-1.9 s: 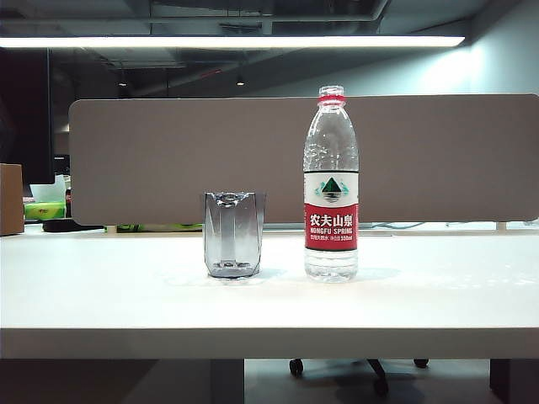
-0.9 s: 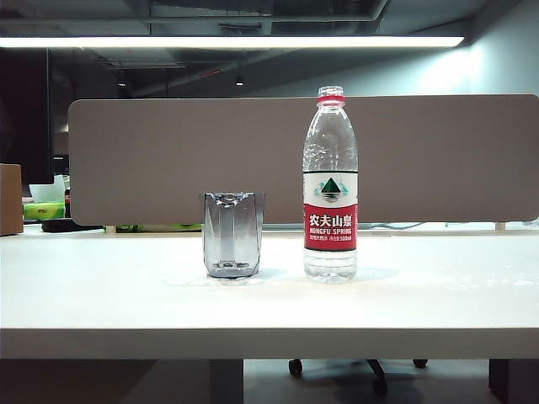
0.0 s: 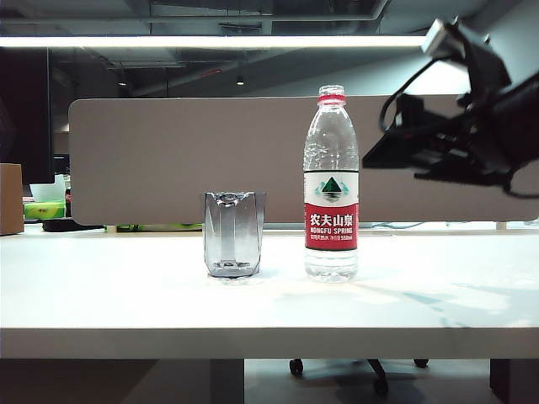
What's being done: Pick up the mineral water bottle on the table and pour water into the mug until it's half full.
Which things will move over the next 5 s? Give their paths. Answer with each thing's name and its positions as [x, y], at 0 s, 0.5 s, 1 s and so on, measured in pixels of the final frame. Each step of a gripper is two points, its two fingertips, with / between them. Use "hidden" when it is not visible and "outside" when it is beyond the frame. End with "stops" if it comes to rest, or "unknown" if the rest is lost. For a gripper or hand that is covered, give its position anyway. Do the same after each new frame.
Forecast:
clear water bottle with red label: [331, 185] [331, 185] [332, 185] [337, 183] [350, 169] [358, 162] [347, 164] [335, 174] [352, 173] [344, 166] [336, 166]
robot's left gripper: [6, 59]/[7, 58] [5, 64]/[6, 62] [4, 66]/[6, 65] [3, 72]/[4, 71] [3, 72]/[4, 71] [6, 41]/[7, 40] [5, 42]/[6, 41] [5, 43]/[6, 42] [4, 43]/[6, 42] [4, 44]/[6, 42] [3, 49]/[4, 47]
robot's right gripper: [360, 162]/[415, 174] [316, 207]/[368, 213] [297, 196]/[345, 203] [306, 201]/[332, 204] [329, 189]/[352, 177] [359, 184]/[370, 161] [345, 182]/[354, 158] [344, 201]/[348, 175] [365, 202]/[365, 174] [353, 193]/[350, 165] [359, 188]/[354, 160]

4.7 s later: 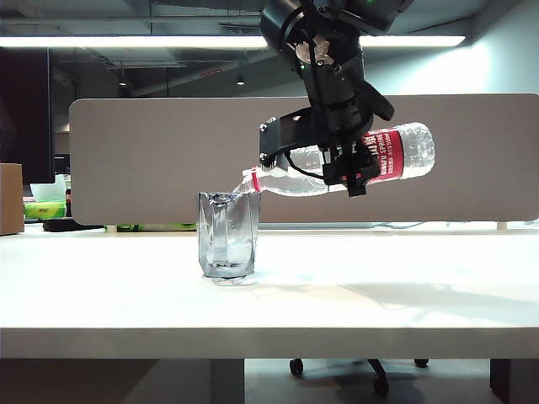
clear water bottle with red label: [341, 163] [332, 168] [323, 173] [348, 165] [373, 156] [388, 164] [385, 184] [387, 185] [393, 185] stops
robot's left gripper: [4, 44]/[5, 43] [2, 54]/[3, 53] outside/[1, 49] outside/[0, 49] outside/[0, 49] outside/[0, 48] outside outside outside outside outside
robot's right gripper: [357, 190]/[353, 162] [349, 183]/[345, 155] [326, 203]/[340, 177] [322, 196]/[350, 184] [342, 169]/[374, 169] [363, 192]/[397, 194] [347, 207]/[403, 211] [350, 206]/[411, 210] [385, 188]/[454, 194] [384, 144]/[415, 150] [375, 117]/[376, 117]

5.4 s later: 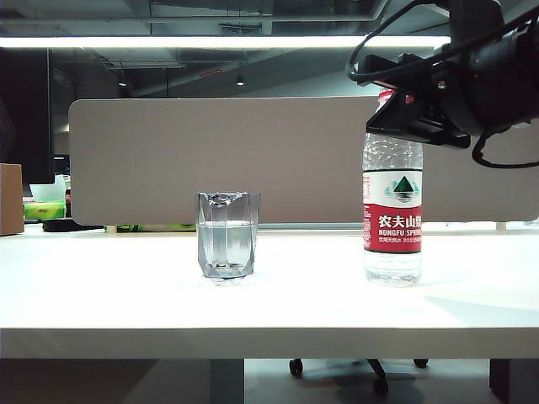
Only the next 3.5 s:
robot's right gripper: [372, 125]/[374, 125] [532, 60]/[534, 60] outside outside outside outside outside unknown

